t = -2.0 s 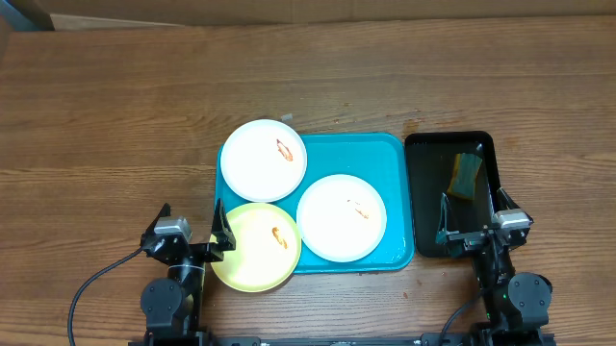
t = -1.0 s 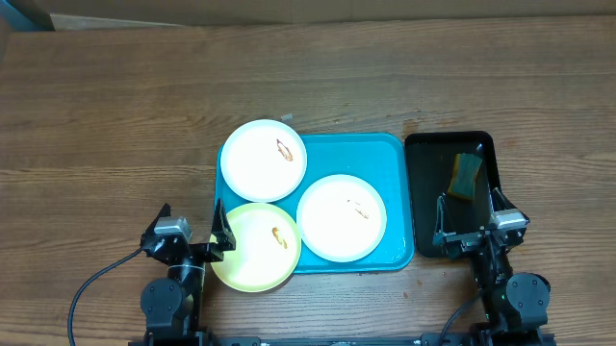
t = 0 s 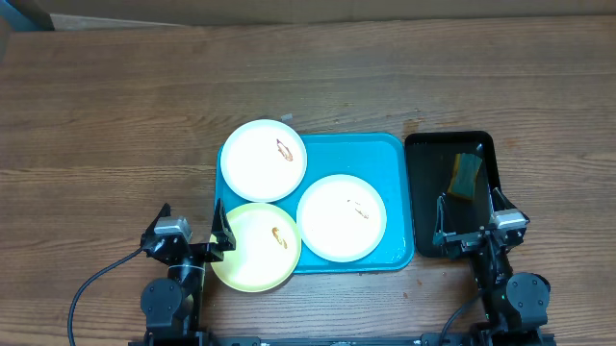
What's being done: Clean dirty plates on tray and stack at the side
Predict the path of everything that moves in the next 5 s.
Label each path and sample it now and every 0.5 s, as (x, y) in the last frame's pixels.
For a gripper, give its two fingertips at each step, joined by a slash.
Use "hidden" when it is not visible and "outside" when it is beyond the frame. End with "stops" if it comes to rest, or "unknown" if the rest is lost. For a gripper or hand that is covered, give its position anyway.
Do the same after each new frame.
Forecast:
robot's left gripper: (170, 205)/(219, 200) (169, 205)/(218, 200) (169, 206)/(217, 200) (164, 207)/(213, 200) (164, 207)/(213, 200) (164, 207)/(213, 200) (164, 207)/(213, 200) (164, 207)/(213, 200) (164, 207)/(213, 200) (164, 207)/(213, 200) (184, 198)/(229, 199)

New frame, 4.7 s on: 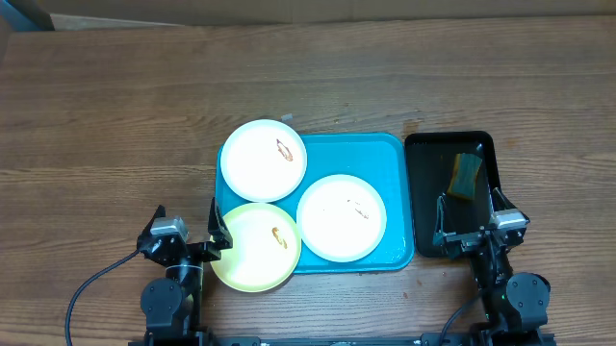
white plate: (342, 218) (342, 218) (342, 218) (342, 218) (342, 218) (337, 209) (333, 201) (337, 193) (346, 185) stops
white plate with sauce smear: (264, 161) (264, 161) (264, 161) (264, 161) (264, 161) (261, 157) (258, 154) (256, 152) stops
robot's left gripper: (165, 207)/(213, 199) (184, 197)/(229, 200) (207, 175)/(250, 171) (262, 194)/(285, 190) (280, 191)/(314, 189) (272, 187)/(316, 185) (271, 185)/(316, 183) (271, 185)/(316, 183) (272, 185)/(316, 182) (290, 186)/(308, 184) (296, 190)/(311, 188)
robot's right gripper: (440, 199)/(491, 191) (440, 199)/(491, 191) (439, 200)/(484, 197) (455, 174)/(507, 183) (384, 179)/(409, 177) (363, 185)/(381, 180) (366, 187)/(377, 184) (376, 181)/(377, 181) (382, 178)/(399, 177) (429, 146)/(451, 149) (455, 143)/(477, 149)

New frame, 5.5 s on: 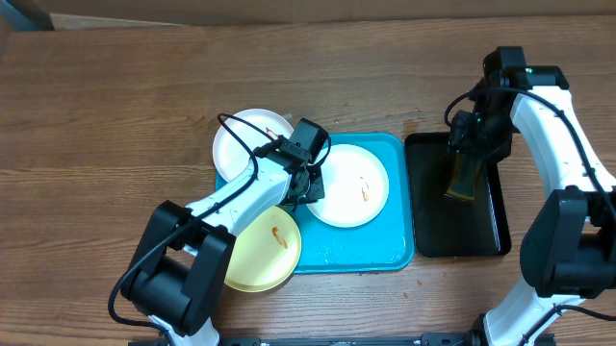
robot's right gripper: (449, 151)/(472, 158) (447, 153)/(472, 160) (444, 161)/(470, 168) (443, 161)/(470, 168) (442, 160)/(471, 168) (439, 164)/(467, 172) (442, 175)/(471, 183) (457, 192)/(459, 193) (447, 179)/(466, 184) (444, 166)/(472, 173) (456, 170)/(462, 172)

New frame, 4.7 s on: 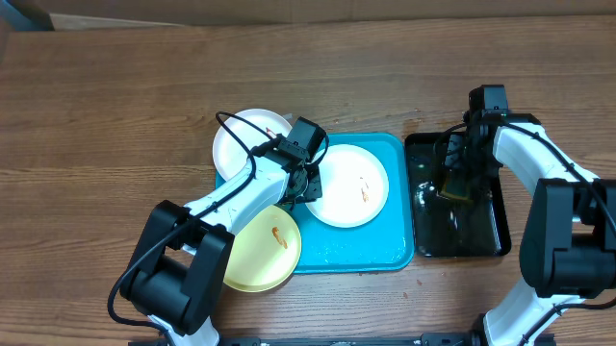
green and yellow sponge: (457, 181) (456, 185) (456, 185) (455, 187) (450, 195) (440, 197) (440, 198) (440, 198) (441, 195) (443, 191) (446, 186)
robot's right gripper: (449, 165)/(469, 170) (446, 174)/(469, 180) (450, 177)/(465, 181) (456, 184)/(456, 184) (446, 193)/(447, 193) (434, 200)/(453, 203) (432, 198)/(455, 203) (442, 198)/(443, 198) (442, 197)/(442, 197) (448, 187)/(448, 187) (450, 184)/(450, 184)

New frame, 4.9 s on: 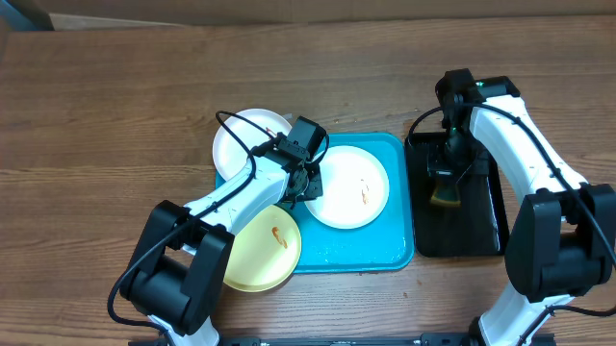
green and yellow sponge: (446, 186) (447, 186) (447, 186) (445, 184) (443, 182) (425, 167) (373, 173) (370, 180) (373, 182) (366, 185) (350, 184)
robot's right gripper: (450, 184)/(450, 184) (450, 185)/(450, 185) (450, 184)/(450, 184) (448, 180)/(448, 180) (443, 177)/(443, 177) (432, 159)/(432, 159) (366, 169)/(366, 169) (378, 179)/(378, 179) (379, 182)/(380, 182) (369, 186)/(369, 186) (348, 190)/(348, 190)

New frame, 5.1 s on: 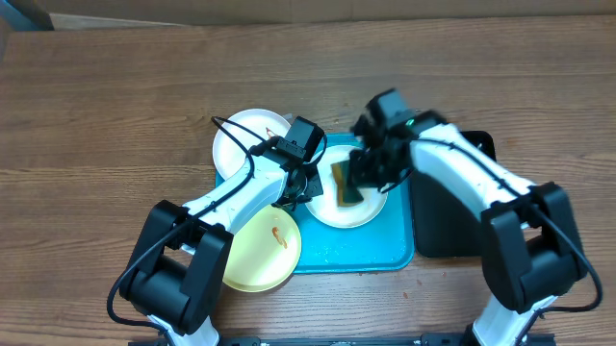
white plate: (346, 186) (346, 186) (346, 186) (346, 186) (352, 169) (358, 151) (364, 134) (414, 160) (442, 167) (459, 167) (454, 163)
green and yellow sponge: (346, 184) (402, 185) (454, 186) (454, 185) (454, 185) (454, 185) (454, 185) (454, 185) hidden hidden hidden
robot's left gripper: (302, 194)/(303, 194) (301, 194)/(303, 193) (301, 194)/(305, 193) (294, 195)/(311, 191) (302, 195)/(311, 193) (308, 167)/(308, 167) (321, 130)/(321, 130) (375, 141)/(375, 141) (421, 159)/(421, 159) (439, 159)/(439, 159) (435, 156)/(436, 156)
robot's right gripper: (353, 183)/(353, 183) (439, 167)/(439, 167) (446, 180)/(470, 184) (477, 135)/(518, 152) (510, 137)/(553, 163) stops

